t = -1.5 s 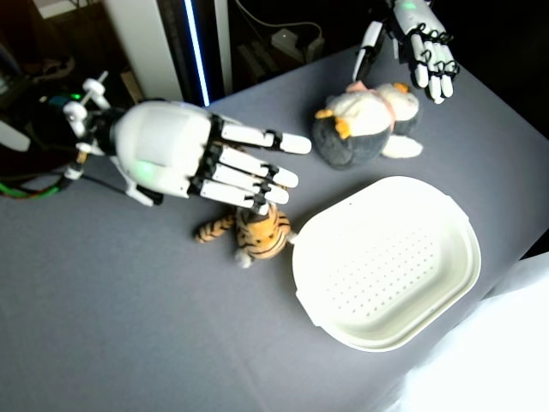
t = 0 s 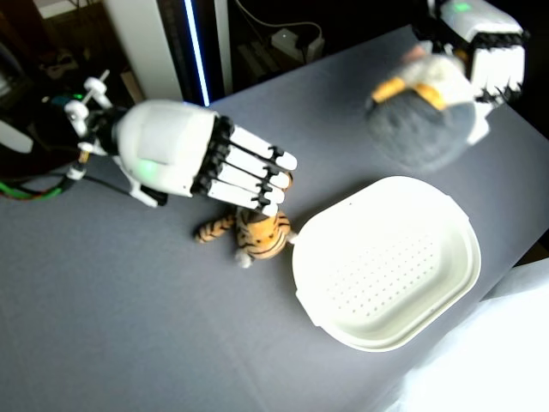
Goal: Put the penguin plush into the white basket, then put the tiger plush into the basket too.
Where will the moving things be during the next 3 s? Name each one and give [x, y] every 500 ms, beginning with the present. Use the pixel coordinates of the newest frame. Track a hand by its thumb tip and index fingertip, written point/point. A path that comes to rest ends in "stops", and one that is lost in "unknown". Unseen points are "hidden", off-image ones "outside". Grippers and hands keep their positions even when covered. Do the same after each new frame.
grey and white penguin plush: [427, 108] [435, 168] [440, 194] stops
orange striped tiger plush: [251, 212] [251, 212] [251, 212] [251, 212] [254, 214] [280, 219] [296, 221]
left robot hand: [238, 154]/[294, 164] [238, 154]/[295, 163] [238, 129]/[303, 124] [230, 149]/[280, 150] [233, 170]/[275, 166] [267, 163]/[313, 148] [287, 159]/[335, 137]
right robot hand: [425, 69]/[479, 98] [422, 126]/[488, 157] [406, 134]/[479, 148] [377, 89]/[476, 63] [379, 85]/[476, 51] [380, 83]/[479, 48] [381, 82]/[480, 45]

